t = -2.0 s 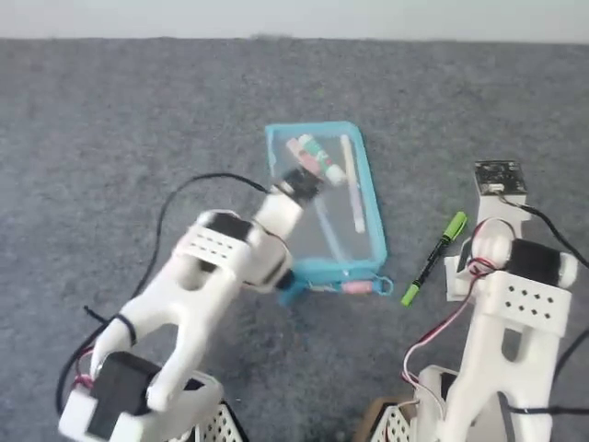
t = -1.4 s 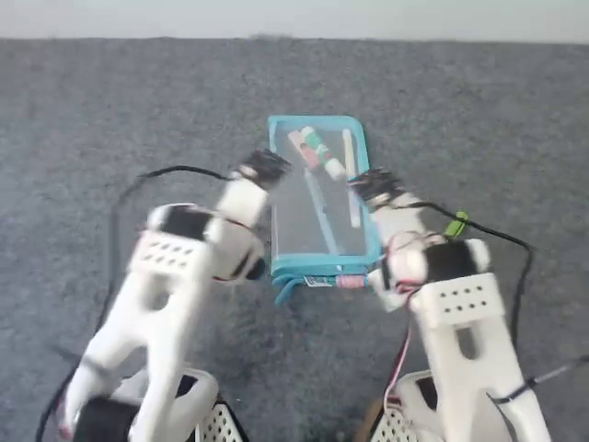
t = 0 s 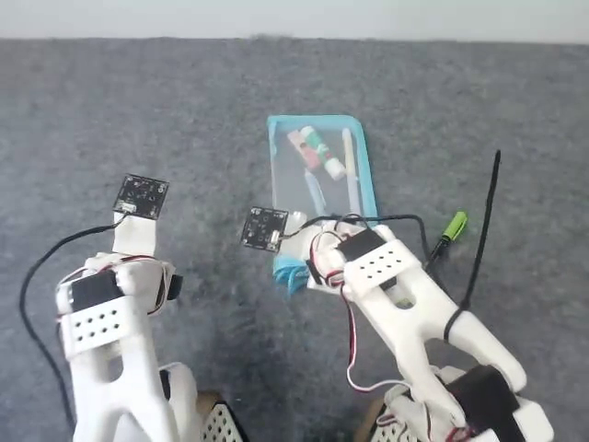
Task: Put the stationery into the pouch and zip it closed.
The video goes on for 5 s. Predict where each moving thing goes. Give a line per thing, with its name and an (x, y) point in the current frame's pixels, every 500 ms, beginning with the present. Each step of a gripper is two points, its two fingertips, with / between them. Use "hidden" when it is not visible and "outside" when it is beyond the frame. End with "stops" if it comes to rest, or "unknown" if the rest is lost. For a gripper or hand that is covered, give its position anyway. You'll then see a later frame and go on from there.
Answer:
blue mesh zipper pouch: (322, 195) (323, 191) (323, 188) (321, 185) (319, 180) (315, 177) (316, 185) (319, 194) (317, 199) (314, 200) (302, 192)
left gripper: (156, 281)/(170, 282) (156, 281)/(170, 282) (159, 282)/(177, 284) (163, 280)/(186, 283) (160, 262)/(186, 265) (181, 220)/(237, 231) (199, 205)/(260, 220) (214, 197)/(272, 215) (226, 199)/(267, 212) (237, 201)/(261, 209) (237, 207)/(249, 212)
right gripper: (318, 271)/(343, 255) (327, 266)/(351, 251) (329, 264)/(351, 248) (331, 260)/(347, 246) (328, 249)/(339, 241) (321, 227)/(331, 220) (318, 231)/(328, 224) (317, 243)/(327, 236) (312, 246)/(322, 238) (309, 246)/(319, 238) (309, 240)/(320, 233)

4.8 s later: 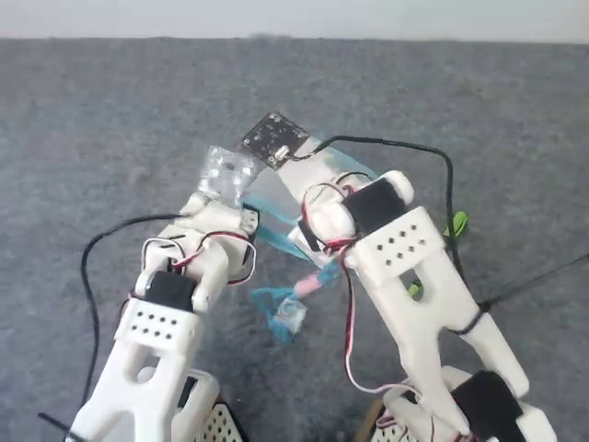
blue mesh zipper pouch: (312, 192) (288, 192) (281, 191) (298, 206) (306, 213) (262, 192) (251, 187) stops
green and black marker: (435, 259) (435, 259) (435, 259) (435, 259) (435, 259) (435, 259) (435, 259) (435, 259) (435, 259) (426, 258) (378, 254)
left gripper: (243, 203)/(255, 208) (227, 213)/(239, 217) (223, 213)/(235, 217) (232, 209)/(245, 215) (236, 209)/(247, 215) (197, 206)/(208, 208) (188, 204)/(199, 206) stops
right gripper: (310, 240)/(320, 233) (308, 240)/(318, 233) (303, 240)/(313, 233) (300, 242)/(312, 231) (298, 246)/(322, 224) (318, 237)/(352, 211) (386, 255)/(422, 240) (408, 262)/(439, 254) (414, 264)/(441, 261) (413, 266)/(434, 267) (378, 268)/(394, 265)

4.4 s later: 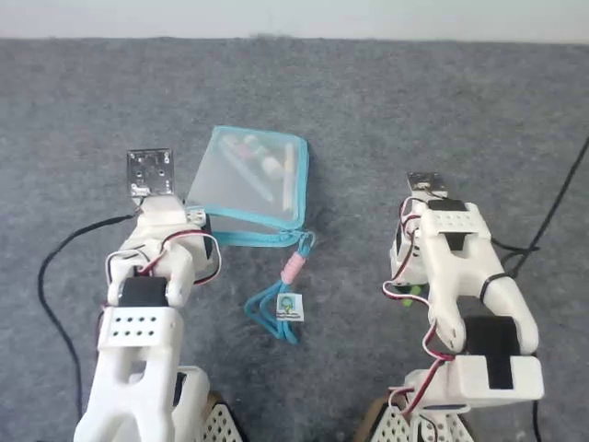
blue mesh zipper pouch: (252, 187) (252, 186) (253, 184) (253, 183) (253, 183) (253, 183) (253, 181) (248, 172) (248, 172) stops
green and black marker: (435, 259) (388, 255) (340, 252) (301, 251) (297, 262) (294, 274) (277, 232) hidden (219, 184) stops
left gripper: (189, 203)/(200, 206) (189, 201)/(200, 205) (189, 199)/(201, 204) (190, 197)/(202, 203) (190, 197)/(202, 203) (190, 197)/(202, 203) (194, 197)/(205, 203) (201, 199)/(213, 206) stops
right gripper: (420, 266)/(442, 267) (385, 268)/(402, 265) (350, 269)/(363, 264) (321, 273)/(330, 264) (317, 283)/(326, 274) (313, 293)/(321, 284) (293, 254)/(302, 246) (268, 214)/(281, 205) (286, 195)/(309, 183) (314, 222)/(342, 207) (297, 245)/(324, 226)

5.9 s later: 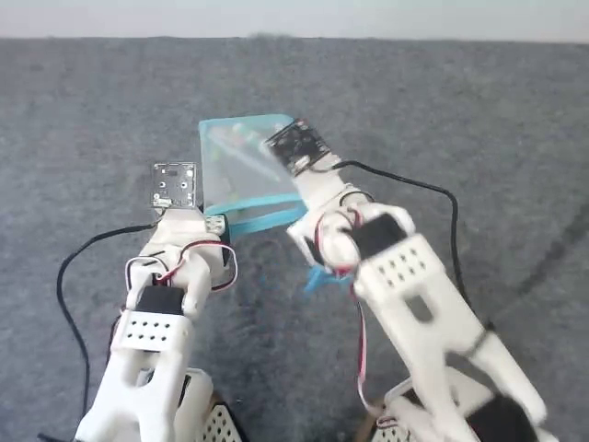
blue mesh zipper pouch: (255, 173) (263, 180) (271, 187) (279, 193) (279, 195) (278, 194) (273, 185) (267, 180) (208, 185) (211, 186) (213, 189)
green and black marker: (224, 184) (233, 186) (243, 188) (252, 191) (252, 191) (252, 190) (252, 185) (248, 180) (210, 192) (211, 193) (211, 197)
left gripper: (203, 203)/(215, 209) (206, 204)/(218, 211) (210, 205)/(221, 212) (213, 206)/(225, 214) (213, 206)/(225, 214) (212, 205)/(224, 212) (205, 199)/(218, 204) (189, 195)/(202, 197) (123, 192)/(152, 187) (144, 187)/(176, 187) (149, 190)/(182, 195)
right gripper: (305, 222)/(318, 211) (302, 230)/(327, 210) (299, 238)/(335, 210) (295, 247)/(343, 209) (294, 248)/(333, 216) (295, 245)/(322, 221) (300, 227)/(312, 216) (300, 219)/(311, 210) (311, 218)/(340, 197) (303, 225)/(335, 198) (270, 226)/(308, 188)

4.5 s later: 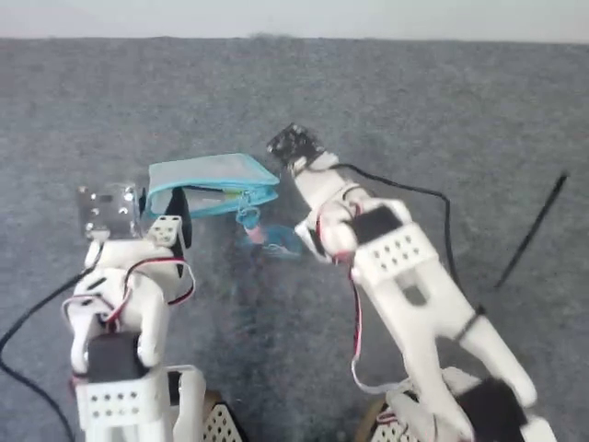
blue mesh zipper pouch: (211, 186) (213, 189) (216, 190) (220, 190) (224, 189) (254, 142) (260, 147) (239, 177) (230, 187) (237, 186) (247, 182)
green and black marker: (211, 193) (211, 197) hidden hidden hidden hidden hidden (233, 177) (217, 197) hidden hidden
left gripper: (144, 187)/(176, 187) (149, 190)/(182, 195) (157, 193)/(199, 201) (167, 195)/(223, 205) (176, 197)/(246, 210) (190, 208)/(263, 230) (191, 210)/(263, 231) (215, 216)/(283, 245) (219, 216)/(245, 231) (204, 211)/(225, 222) (193, 206)/(210, 215)
right gripper: (303, 225)/(335, 198) (270, 226)/(308, 188) (260, 224)/(295, 187) (266, 219)/(291, 193) (271, 214)/(287, 199) (298, 198)/(309, 189) (303, 193)/(314, 184) (272, 210)/(283, 200) (263, 227)/(273, 217) (281, 224)/(292, 214) (320, 228)/(341, 214)

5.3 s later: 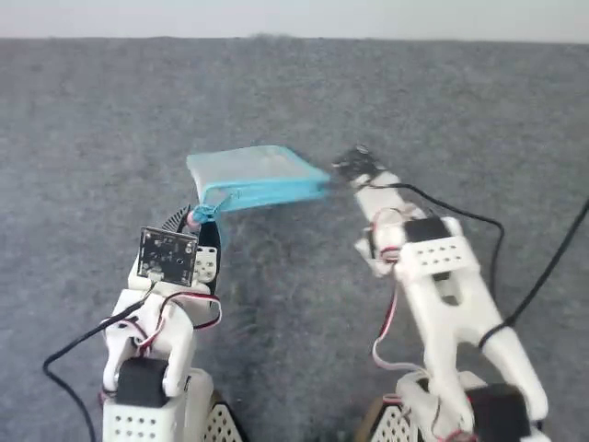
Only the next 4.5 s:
blue mesh zipper pouch: (255, 178) (255, 180) (255, 180) (255, 179) (254, 175) (253, 177) (252, 177) (262, 174) (298, 172) (332, 176)
left gripper: (190, 204)/(207, 214) (190, 204)/(207, 214) (190, 204)/(207, 214) (190, 204)/(207, 214) (190, 204)/(207, 214) (190, 204)/(207, 214) (190, 204)/(207, 214) (193, 205)/(211, 215) (209, 208)/(226, 220) (223, 212)/(260, 229)
right gripper: (363, 238)/(398, 217) (370, 234)/(414, 214) (345, 236)/(392, 202) (294, 236)/(336, 197) (285, 210)/(321, 172) (286, 215)/(318, 167) (287, 211)/(311, 171) (299, 199)/(313, 182) (333, 197)/(344, 187) (372, 210)/(383, 201)

